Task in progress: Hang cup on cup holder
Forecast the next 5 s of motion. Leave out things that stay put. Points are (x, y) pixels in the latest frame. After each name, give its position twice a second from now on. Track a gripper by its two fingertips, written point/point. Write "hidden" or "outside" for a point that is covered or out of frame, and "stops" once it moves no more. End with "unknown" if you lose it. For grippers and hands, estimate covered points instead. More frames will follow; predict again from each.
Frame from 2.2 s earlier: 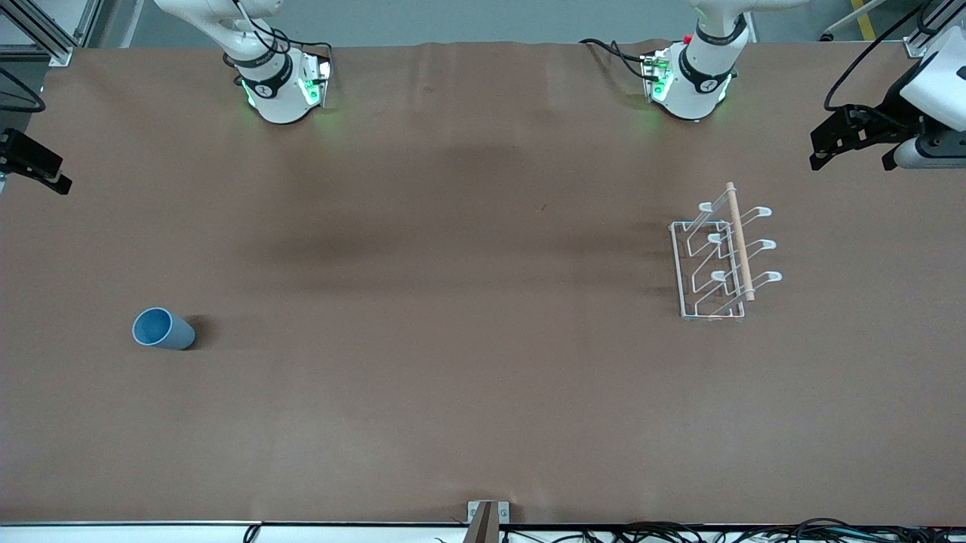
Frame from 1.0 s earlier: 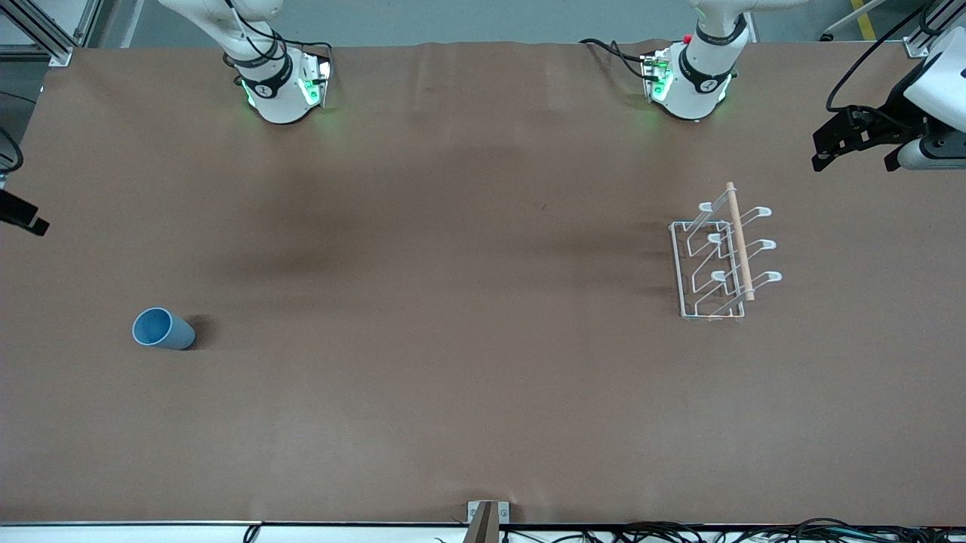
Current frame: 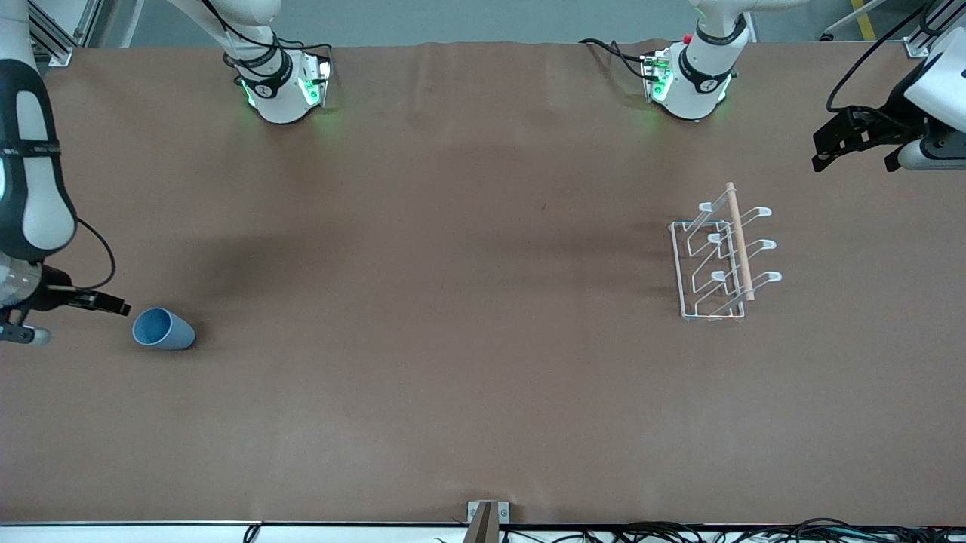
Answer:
blue cup: (163, 329) (163, 329) (163, 329) (169, 324) (233, 310) (297, 296) (345, 290) (387, 283) (404, 276) (418, 269) (431, 262)
robot's left gripper: (818, 167)/(885, 166) (816, 167)/(883, 166) (813, 166)/(879, 167) (812, 167)/(878, 168) (805, 167)/(869, 169) (740, 169)/(803, 180) (611, 161)/(671, 188) (537, 180)/(590, 214) (488, 203)/(535, 239) (447, 217)/(491, 256) (425, 232)/(464, 273)
robot's right gripper: (85, 303)/(123, 309) (121, 324)/(154, 329) (143, 331)/(152, 332) (152, 323)/(154, 323) (211, 300)/(212, 300) (293, 296)/(294, 296) (349, 289)/(349, 289) (389, 279)/(389, 280) (416, 266)/(416, 267) (426, 259)/(426, 259) (432, 257)/(431, 258)

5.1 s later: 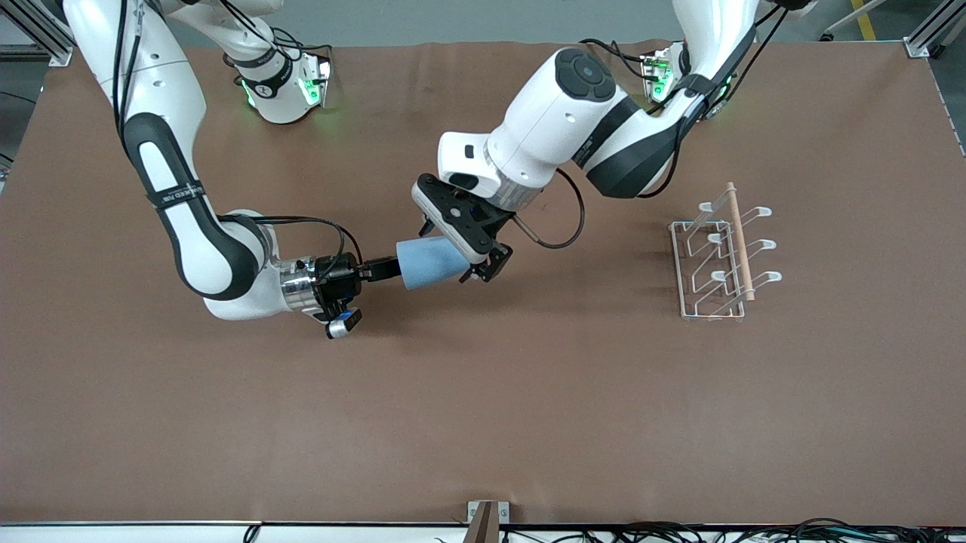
blue cup: (433, 261) (434, 262) (435, 263) (436, 264) (532, 266) (628, 267) (713, 268) (737, 265) (756, 263) (740, 267) (724, 273)
robot's left gripper: (424, 235)/(462, 277) (422, 238)/(454, 281) (423, 242)/(449, 284) (429, 247)/(450, 282) (484, 257)/(508, 290) (608, 272)/(635, 305) (696, 250)/(723, 283) (740, 246)/(760, 282) (750, 244)/(764, 281) (737, 248)/(749, 284) (728, 254)/(742, 292)
robot's right gripper: (433, 257)/(433, 257) (435, 256)/(435, 257) (436, 257)/(435, 257) (436, 256)/(435, 258) (423, 260)/(420, 265) (338, 281)/(345, 283) (208, 270)/(234, 266) (33, 234)/(89, 231) outside/(27, 184) outside/(40, 169) outside/(48, 179)

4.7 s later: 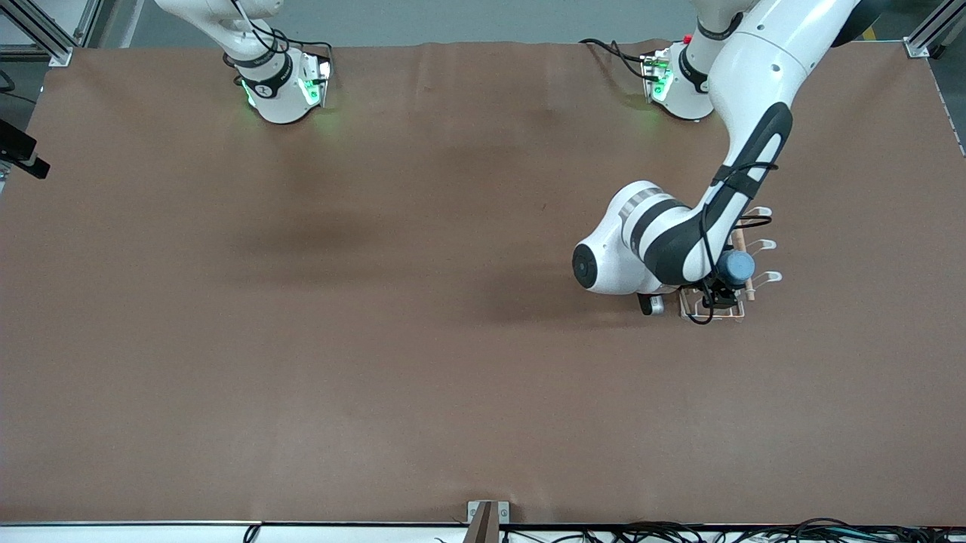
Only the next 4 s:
blue cup: (734, 268) (717, 276) hidden (705, 284) stops
robot's left gripper: (732, 250)/(744, 285) (721, 256)/(743, 294) (701, 271)/(749, 292) (744, 289)/(812, 295) (777, 248)/(850, 245) (809, 200)/(878, 196) (826, 162)/(894, 159) (818, 154)/(885, 153) (817, 154)/(885, 154)
robot's right gripper: outside/(44, 173) outside/(52, 181) outside/(61, 186) (10, 187)/(74, 187) stops

